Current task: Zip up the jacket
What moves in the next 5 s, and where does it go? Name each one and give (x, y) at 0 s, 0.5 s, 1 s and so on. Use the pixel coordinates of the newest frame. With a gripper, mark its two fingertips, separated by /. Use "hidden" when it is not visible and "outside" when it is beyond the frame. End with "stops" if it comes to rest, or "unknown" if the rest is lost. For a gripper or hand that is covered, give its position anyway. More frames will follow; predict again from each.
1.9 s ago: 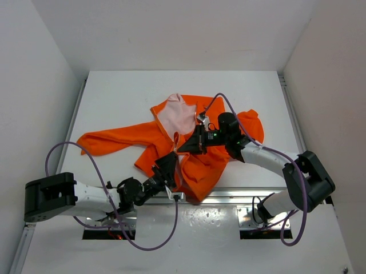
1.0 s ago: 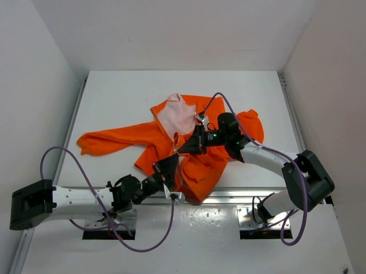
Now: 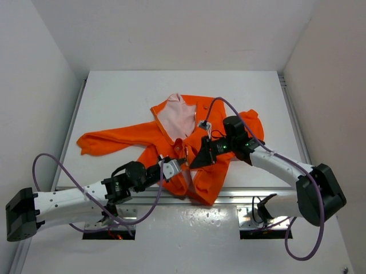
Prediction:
robot's left gripper: (185, 157)/(185, 157) (190, 160)/(190, 160) (195, 167)/(195, 167) (199, 159)/(199, 159) (201, 151)/(201, 151) (202, 152)/(202, 152) (204, 153)/(204, 153) (205, 154)/(205, 154) (208, 155)/(208, 155) (210, 153)/(210, 153) (206, 152)/(206, 152)
robot's right gripper: (190, 167)/(190, 167) (196, 170)/(196, 170) (206, 175)/(209, 173) (207, 169)/(208, 168) (208, 165)/(212, 158) (202, 165)/(207, 150) (203, 165)/(206, 156) (207, 162)/(207, 161) (210, 166)/(210, 165) (213, 167)/(213, 167) (213, 171)/(213, 170)

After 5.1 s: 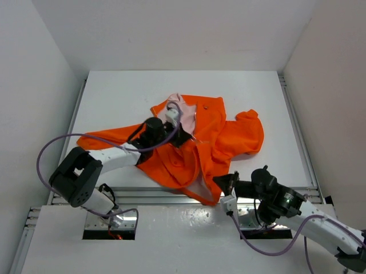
robot's left gripper: (192, 137)/(192, 137) (181, 128)/(181, 128) (190, 130)/(190, 130) (189, 130)/(189, 130) (192, 132)/(192, 132) (196, 135)/(196, 135) (196, 137)/(196, 137) (199, 140)/(199, 140) (190, 132)/(190, 132) (151, 101)/(151, 101) (131, 83)/(131, 83)
robot's right gripper: (212, 180)/(212, 179) (210, 178)/(210, 172) (193, 148)/(197, 146) (189, 151)/(196, 150) (192, 147)/(202, 146) (195, 144)/(203, 145) (203, 148)/(204, 148) (211, 155)/(212, 155) (217, 158)/(217, 158) (232, 150)/(233, 150) (257, 139)/(258, 139)

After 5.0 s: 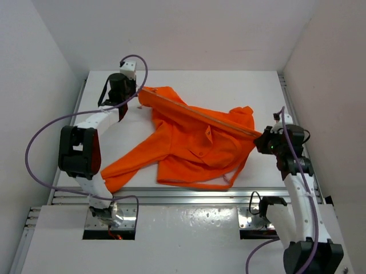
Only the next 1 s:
orange jacket: (186, 143) (187, 130) (185, 133)
robot's left gripper: (130, 83)/(130, 83) (134, 65)/(134, 65) (89, 64)/(110, 65)
robot's right gripper: (257, 141)/(257, 141) (264, 121)/(264, 121) (267, 115)/(289, 117)

